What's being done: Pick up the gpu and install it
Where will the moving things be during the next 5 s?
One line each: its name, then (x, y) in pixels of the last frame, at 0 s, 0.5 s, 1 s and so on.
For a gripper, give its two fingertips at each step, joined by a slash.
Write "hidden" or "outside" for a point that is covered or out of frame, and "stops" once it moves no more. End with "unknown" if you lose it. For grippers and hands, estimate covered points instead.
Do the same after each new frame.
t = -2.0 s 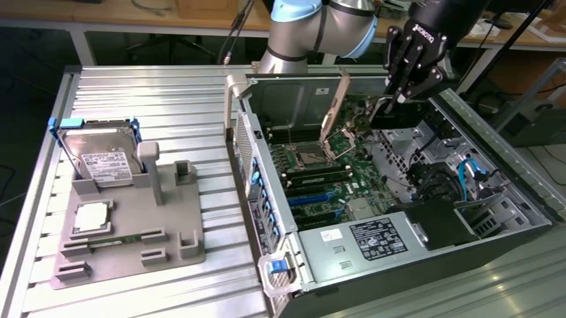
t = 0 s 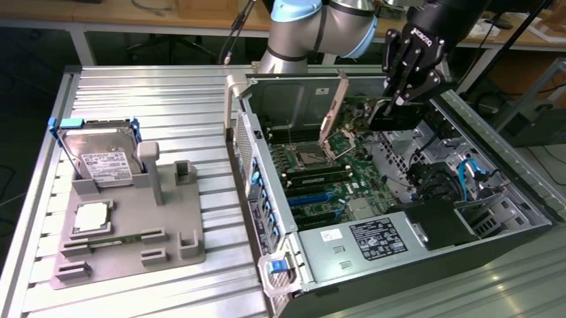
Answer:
gripper: (385, 105)/(390, 113) (384, 106)/(390, 113) (384, 106)/(389, 114) (384, 107)/(389, 114) (383, 108)/(388, 115) (382, 109)/(387, 116) (381, 110)/(386, 118) (381, 112)/(386, 119) stops

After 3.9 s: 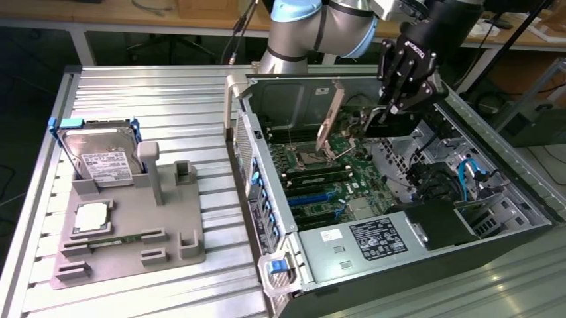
graphics card with metal bracket: (366, 123) (366, 124) (365, 125) (364, 126) (364, 127) (363, 128) (362, 129) (362, 131) (361, 132) stops
gripper: (380, 113)/(385, 120) (379, 114)/(384, 122) (378, 115)/(383, 123) (378, 116)/(383, 124) (377, 117)/(382, 125) (377, 118)/(381, 126) (376, 120)/(380, 127) (375, 120)/(379, 128) (374, 122)/(378, 129) (373, 124)/(377, 132) (372, 126)/(377, 134)

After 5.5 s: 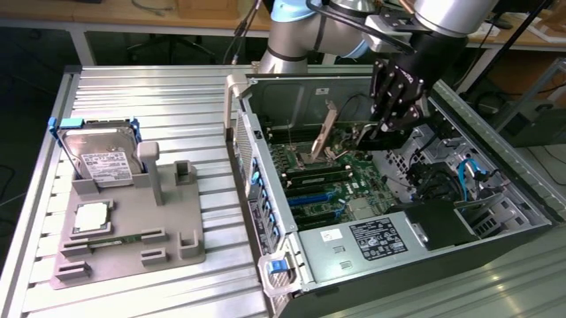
graphics card with metal bracket: (358, 137) (358, 138) (357, 139) (356, 141) (355, 143) (355, 144) (354, 146) (354, 146) (353, 147) (350, 151) (348, 155)
gripper: (372, 128)/(376, 135) (371, 129)/(375, 137) (370, 131)/(374, 138) (369, 132)/(373, 140) (368, 134)/(372, 142) (367, 135)/(371, 143) (366, 136)/(370, 144) (366, 136)/(370, 144) (366, 136)/(370, 144) (364, 140)/(368, 147) (361, 145)/(365, 153)

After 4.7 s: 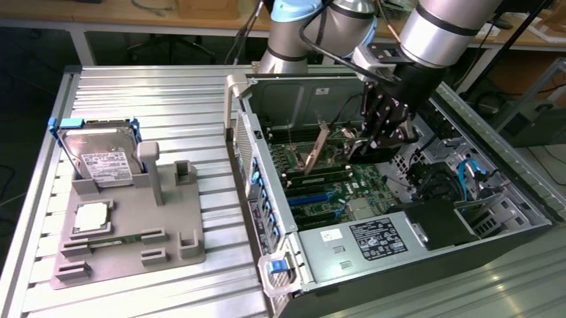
graphics card with metal bracket: (349, 153) (347, 157) (345, 160) (343, 164) (341, 167) (339, 169) (338, 171) (338, 171) stops
gripper: (362, 143)/(366, 151) (360, 147)/(364, 154) (358, 150)/(362, 158) (356, 154)/(359, 162) (354, 158)/(357, 165) (352, 161)/(356, 168) (351, 163)/(354, 171) (351, 163)/(354, 171) (351, 163)/(354, 171) (349, 164)/(352, 171) (344, 164)/(348, 172)

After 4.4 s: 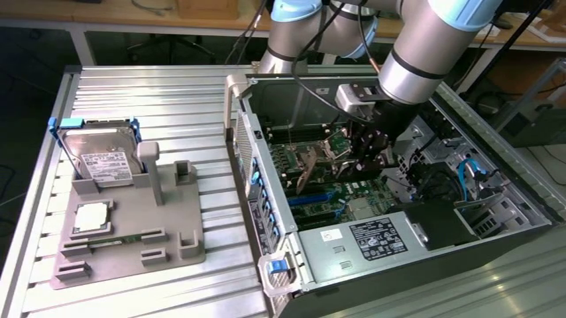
graphics card with metal bracket: (337, 171) (334, 172) (332, 173) (329, 174) (329, 174) (329, 174) (329, 174) (327, 175) stops
gripper: (349, 164)/(353, 171) (345, 164)/(349, 172) (343, 165)/(346, 172) (343, 165)/(346, 172) (343, 165)/(346, 172) (343, 165)/(346, 172) (343, 165)/(346, 172) (341, 165)/(344, 172) stops

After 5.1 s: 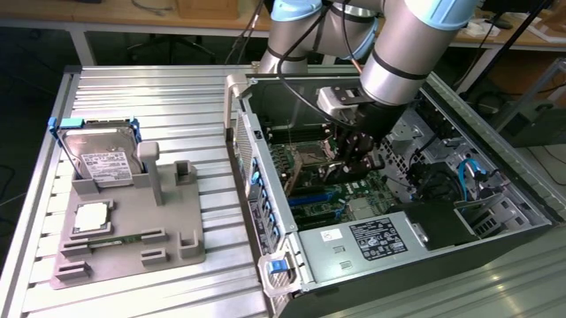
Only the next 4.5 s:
graphics card with metal bracket: (323, 176) (318, 177) (313, 178) (309, 178) (307, 179) stops
gripper: (336, 166)/(339, 173) (332, 166)/(335, 174) (328, 167)/(331, 174) (323, 167)/(327, 175) (320, 168)/(324, 175) stops

